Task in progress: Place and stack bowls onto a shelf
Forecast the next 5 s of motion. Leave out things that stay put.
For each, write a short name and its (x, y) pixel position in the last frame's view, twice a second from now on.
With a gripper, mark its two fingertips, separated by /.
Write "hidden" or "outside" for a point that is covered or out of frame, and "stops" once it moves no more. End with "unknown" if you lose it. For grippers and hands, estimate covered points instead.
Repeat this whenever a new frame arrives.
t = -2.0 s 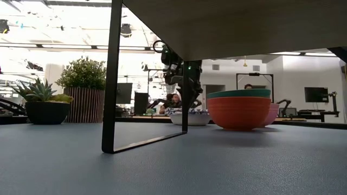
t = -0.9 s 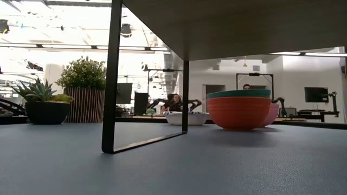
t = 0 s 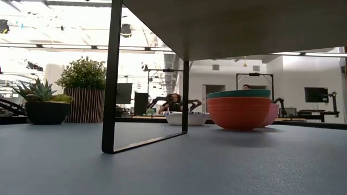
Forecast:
right gripper: outside outside outside outside outside outside (163, 111)/(166, 109) (163, 108)/(167, 106) (164, 103)/(168, 100) (171, 109)/(175, 107) (178, 115)/(182, 114)

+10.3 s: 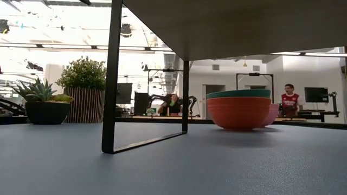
teal bowl: (239, 103) (239, 103) (239, 103) (239, 103) (238, 103) (237, 103) (237, 103) (237, 103) (245, 98) (246, 94) (236, 81)
orange-red bowl: (239, 113) (239, 113) (239, 113) (239, 113) (238, 113) (237, 113) (237, 112) (237, 112) (245, 109) (245, 105) (234, 92)
right gripper: outside outside (256, 72)/(264, 71) (258, 85)/(269, 84) (257, 89)/(268, 89) (258, 93)/(268, 94) (261, 98)/(269, 99) (264, 102)/(270, 103) (266, 94)/(269, 96) (263, 91)/(266, 93) (249, 80)/(251, 82)

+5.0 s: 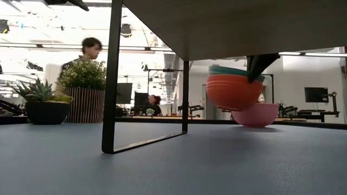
teal bowl: (236, 81) (237, 86) (234, 81) (240, 73) hidden hidden hidden hidden hidden hidden hidden
orange-red bowl: (234, 92) (238, 105) (235, 103) (249, 109) (256, 111) (254, 111) (252, 112) stops
right gripper: (249, 80)/(251, 82) (250, 82)/(252, 84) (244, 75)/(246, 77) (248, 69)/(250, 71) outside outside outside outside outside outside outside

